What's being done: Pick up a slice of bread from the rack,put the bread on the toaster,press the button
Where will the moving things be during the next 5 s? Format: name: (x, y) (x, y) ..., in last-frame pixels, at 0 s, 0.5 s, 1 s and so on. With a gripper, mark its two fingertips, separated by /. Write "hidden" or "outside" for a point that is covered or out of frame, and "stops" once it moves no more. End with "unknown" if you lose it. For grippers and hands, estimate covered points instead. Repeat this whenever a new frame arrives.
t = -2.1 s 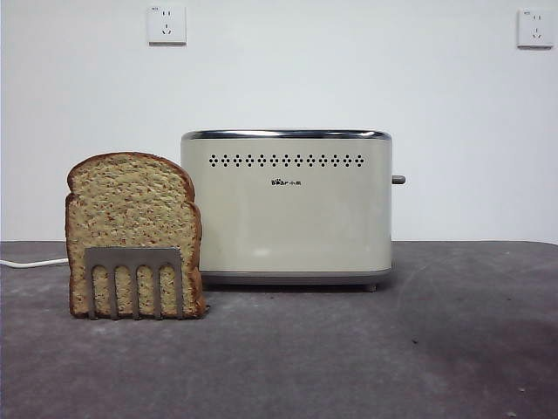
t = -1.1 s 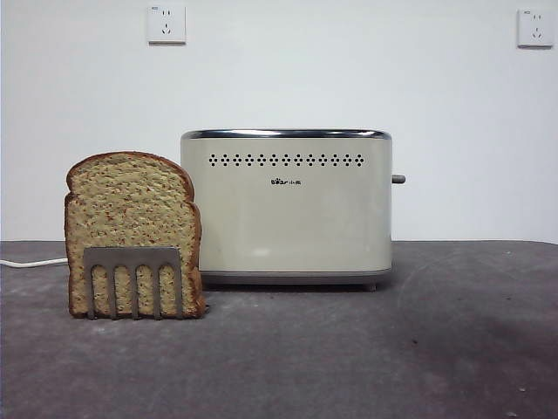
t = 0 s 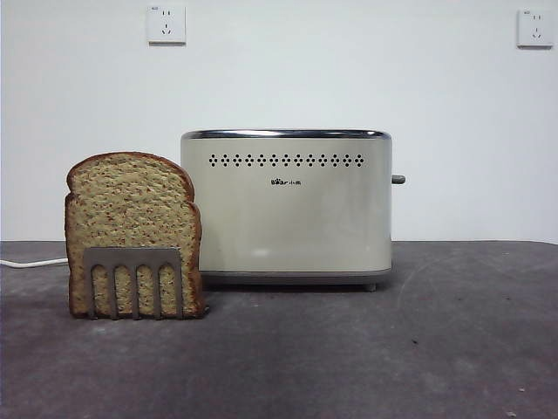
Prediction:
slice of bread: (133, 236) (133, 236) (133, 236) (133, 236) (133, 236) (133, 236) (135, 177) (197, 57) (249, 24) (269, 66) (280, 96)
left gripper: outside outside outside (81, 21)/(85, 16) (118, 147)/(132, 137) (134, 183)/(142, 174) (138, 120)/(141, 115) outside outside (269, 39)/(272, 37) (283, 61)/(284, 58)

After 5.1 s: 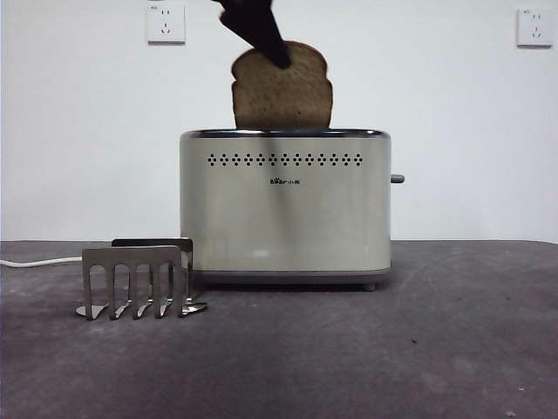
slice of bread: (282, 101) (287, 127) (287, 143) (287, 149) (286, 158) (285, 182) (284, 178) (278, 145) stops
gray toaster lever: (398, 180) (398, 180) (398, 180) (398, 185) (398, 194) (398, 219) (398, 217) (398, 180) stops
left gripper: (286, 66)/(288, 64) (288, 88)/(291, 86) outside outside outside outside outside outside outside outside outside
right gripper: outside (461, 25)/(459, 21) (431, 78)/(429, 74) (405, 139)/(403, 136) (392, 185)/(391, 182) (391, 210)/(390, 206) (394, 200)/(393, 196) (422, 105)/(421, 101) outside outside outside

